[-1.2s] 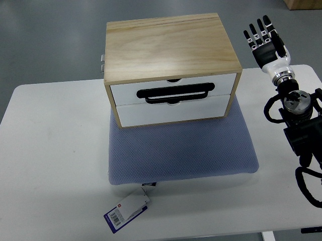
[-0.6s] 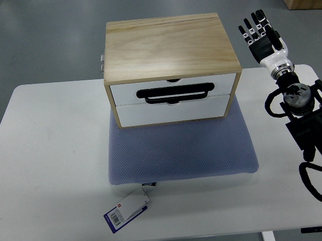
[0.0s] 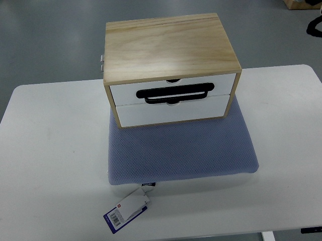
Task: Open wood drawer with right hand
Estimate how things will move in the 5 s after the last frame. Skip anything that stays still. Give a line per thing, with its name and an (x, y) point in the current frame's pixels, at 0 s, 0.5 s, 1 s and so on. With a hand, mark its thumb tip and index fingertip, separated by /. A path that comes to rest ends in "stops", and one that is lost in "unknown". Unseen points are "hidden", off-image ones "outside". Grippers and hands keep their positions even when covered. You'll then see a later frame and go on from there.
white-fronted wooden drawer with black handle: (174, 90) (174, 90) (174, 90) (174, 90) (174, 90) (174, 90) (174, 92) (175, 96) (175, 100) (176, 103) (176, 105)
black and white robot hand: outside (175, 47)/(146, 11) (163, 114)/(126, 88) (174, 115)/(145, 89) (180, 116)/(159, 89) (182, 121)/(163, 94) (186, 125)/(165, 101) (187, 132)/(163, 109) (185, 138)/(160, 116) (189, 144)/(161, 122) (192, 150)/(163, 127)

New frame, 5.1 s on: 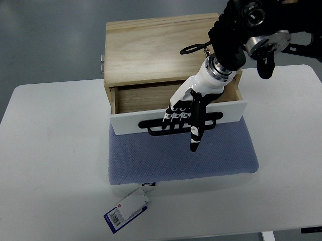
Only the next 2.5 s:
black and white robot hand: (193, 151)/(163, 129) (191, 155)/(161, 133) (186, 157)/(156, 135) (167, 91)/(138, 64) outside outside

